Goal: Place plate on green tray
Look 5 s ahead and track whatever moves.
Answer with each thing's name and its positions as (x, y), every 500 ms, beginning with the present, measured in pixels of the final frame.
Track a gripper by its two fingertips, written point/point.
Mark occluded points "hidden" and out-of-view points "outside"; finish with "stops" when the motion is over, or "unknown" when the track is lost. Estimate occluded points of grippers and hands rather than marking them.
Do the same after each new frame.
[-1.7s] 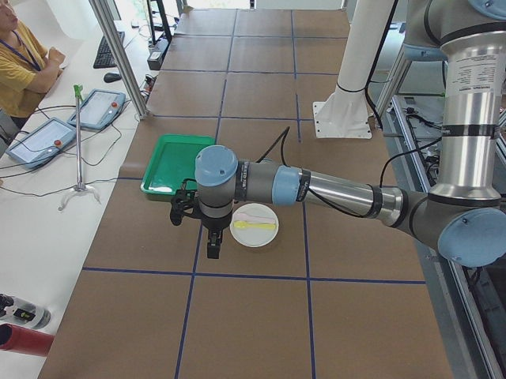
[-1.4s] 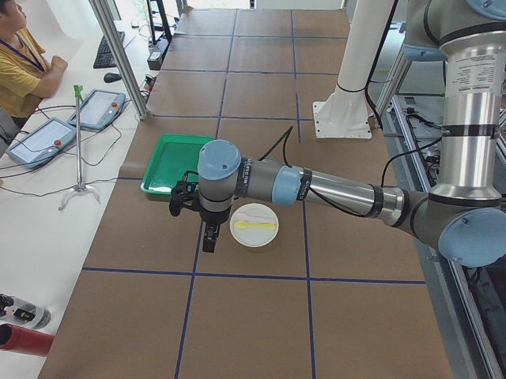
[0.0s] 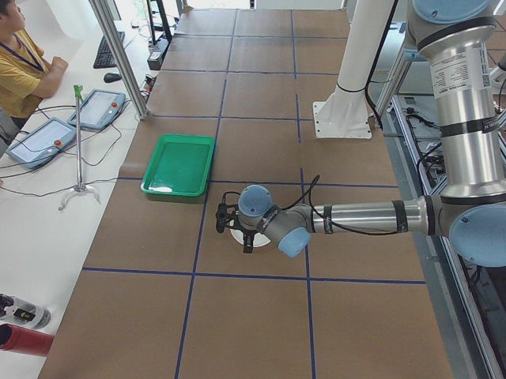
white plate with plastic cutlery: (254, 225) (254, 225) (254, 225) (254, 225) (254, 225) (254, 225) (254, 224) (254, 222) (250, 200) (238, 177) (214, 159)
black robot gripper: (247, 253)/(248, 249) (252, 255)/(252, 251) (253, 255)/(253, 251) (255, 255)/(255, 250) (255, 253)/(255, 249) (255, 252)/(255, 248) (254, 250)/(254, 246) (254, 248)/(254, 245) (251, 228)/(251, 224) (237, 204)/(237, 200) (210, 182)/(210, 178)

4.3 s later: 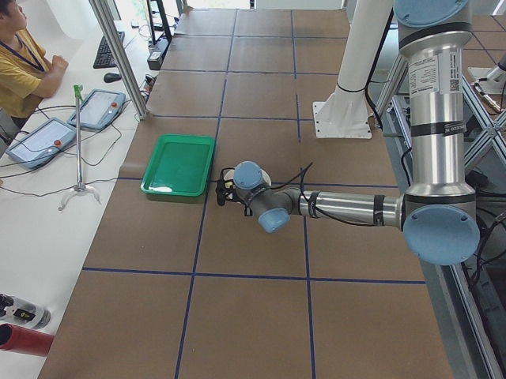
white plate with plastic cutlery: (247, 185) (224, 166) (198, 154) (173, 157) (166, 161) (168, 164) (171, 168) stops
black robot gripper: (248, 212)/(248, 209) (221, 191)/(221, 187) (196, 176)/(196, 173) (176, 177)/(176, 174) (168, 182)/(168, 178) (174, 188)/(174, 184) (180, 194)/(180, 190) (192, 205)/(192, 200) (210, 224)/(211, 219) (221, 242)/(222, 238) (232, 261)/(233, 256)

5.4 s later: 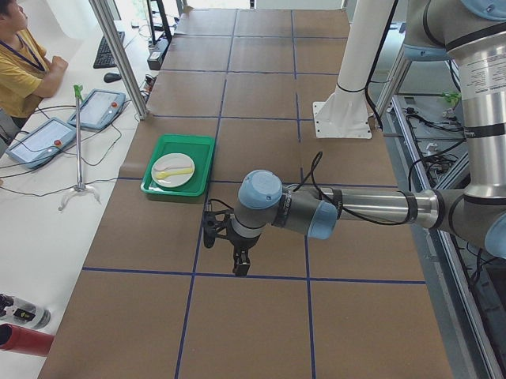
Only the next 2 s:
black robot gripper: (240, 276)/(241, 272) (237, 284)/(238, 280) (234, 292)/(235, 287) (234, 293)/(235, 288) (237, 287)/(237, 283)

